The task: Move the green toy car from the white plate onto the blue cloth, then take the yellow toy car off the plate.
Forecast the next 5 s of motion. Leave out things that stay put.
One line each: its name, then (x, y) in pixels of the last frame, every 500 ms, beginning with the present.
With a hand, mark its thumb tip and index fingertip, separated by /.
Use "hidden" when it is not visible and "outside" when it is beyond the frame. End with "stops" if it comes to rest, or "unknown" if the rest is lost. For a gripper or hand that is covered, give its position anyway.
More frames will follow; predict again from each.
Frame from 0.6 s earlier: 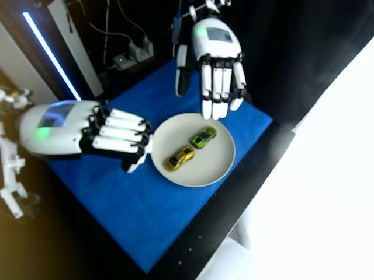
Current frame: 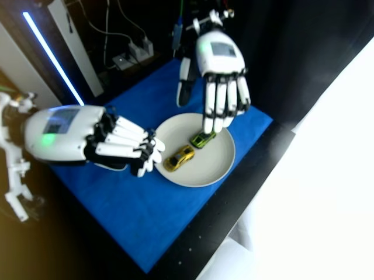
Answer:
green toy car: (203, 137) (203, 137) (203, 137) (203, 137) (204, 137) (203, 135) (199, 132) (190, 107) (176, 94) (165, 90) (162, 88)
right robot hand: (181, 104)/(207, 132) (187, 114)/(208, 140) (191, 123)/(208, 148) (190, 126)/(208, 151) (192, 127)/(209, 152) (193, 128)/(208, 149) (192, 128)/(204, 141) (184, 107)/(192, 115) (171, 89)/(176, 93) (162, 87)/(169, 91) (161, 89)/(179, 94)

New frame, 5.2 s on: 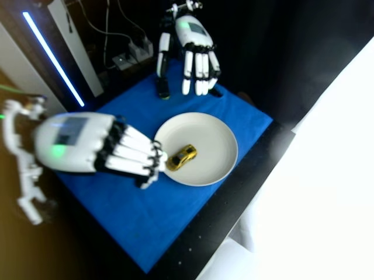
yellow toy car: (181, 157) (181, 157) hidden hidden hidden hidden (181, 166) hidden hidden hidden hidden
left robot hand: (136, 171)/(165, 156) (165, 163)/(196, 147) (171, 163)/(196, 151) (173, 162)/(197, 154) (174, 163)/(198, 157) (175, 163)/(197, 159) (175, 163)/(193, 160) (173, 161)/(190, 156) (164, 161)/(184, 152) (144, 154)/(164, 142) (122, 144)/(142, 131)
right robot hand: (161, 89)/(185, 93) (169, 74)/(191, 89) (168, 76)/(189, 90) (170, 76)/(190, 90) (171, 77)/(190, 90) (176, 77)/(186, 80) (177, 76)/(185, 78) stops

